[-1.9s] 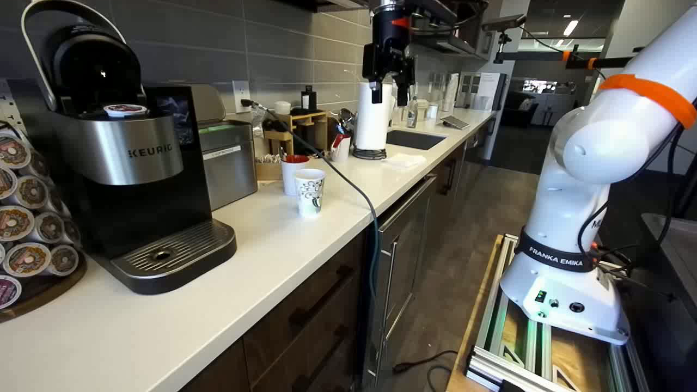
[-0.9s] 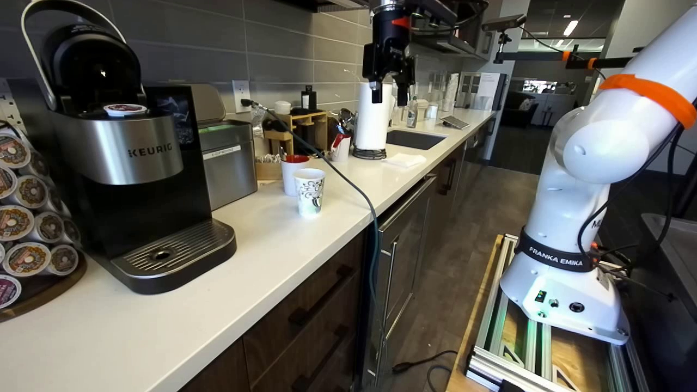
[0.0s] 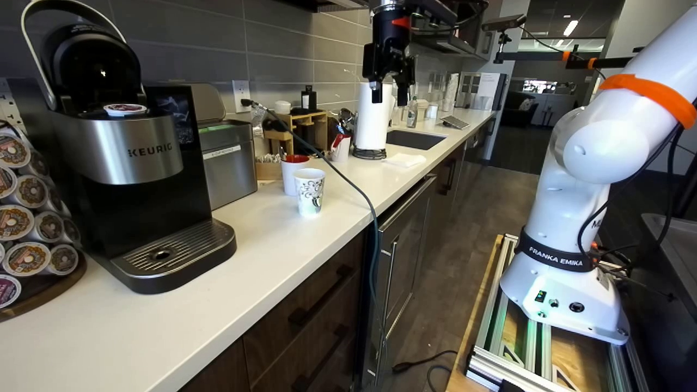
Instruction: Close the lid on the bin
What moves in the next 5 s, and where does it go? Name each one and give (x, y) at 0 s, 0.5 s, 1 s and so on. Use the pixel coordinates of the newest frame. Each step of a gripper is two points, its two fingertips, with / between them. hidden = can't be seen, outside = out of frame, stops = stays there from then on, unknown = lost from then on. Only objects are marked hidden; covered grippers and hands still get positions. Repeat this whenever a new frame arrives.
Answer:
gripper: (401, 106)/(379, 105) (401, 106)/(379, 105) (362, 84)/(338, 76) (329, 74)/(305, 75) (325, 89)/(300, 93) (314, 107)/(292, 109) (284, 128)/(267, 125) (297, 123)/(279, 116) (285, 120)/(269, 109) (279, 123)/(264, 108) (278, 124)/(262, 111)

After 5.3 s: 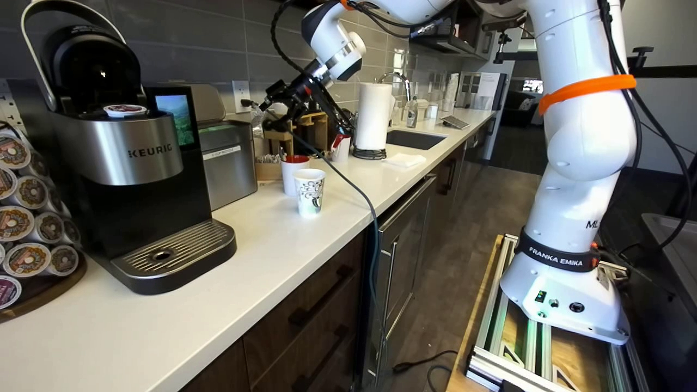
grey bin lid: (203, 103) (203, 103) (203, 103) (203, 103) (203, 103) (203, 103) (203, 103) (204, 103) (207, 105) (211, 113) (216, 124)
gripper: (278, 124)/(262, 111) (276, 119)/(260, 106) (262, 101)/(247, 85) (248, 103)/(235, 88) (233, 96)/(221, 80) (219, 93)/(207, 78) (216, 95)/(204, 81) (212, 100)/(202, 87) (219, 102)/(215, 89) (229, 106)/(228, 95) (239, 116)/(240, 110)

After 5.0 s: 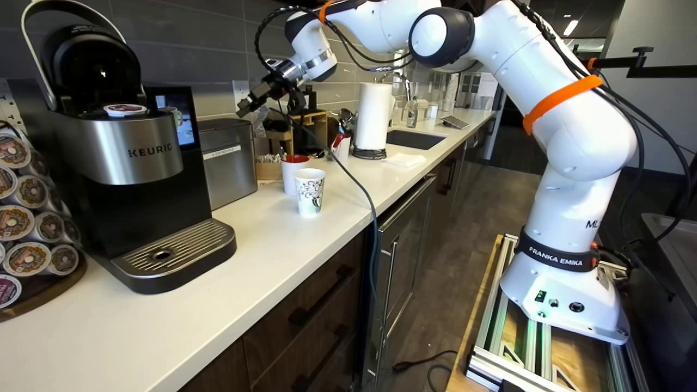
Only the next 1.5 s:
gripper: (239, 116)/(240, 110) (250, 91)/(248, 84) (276, 78)/(269, 73) (301, 89)/(293, 83)

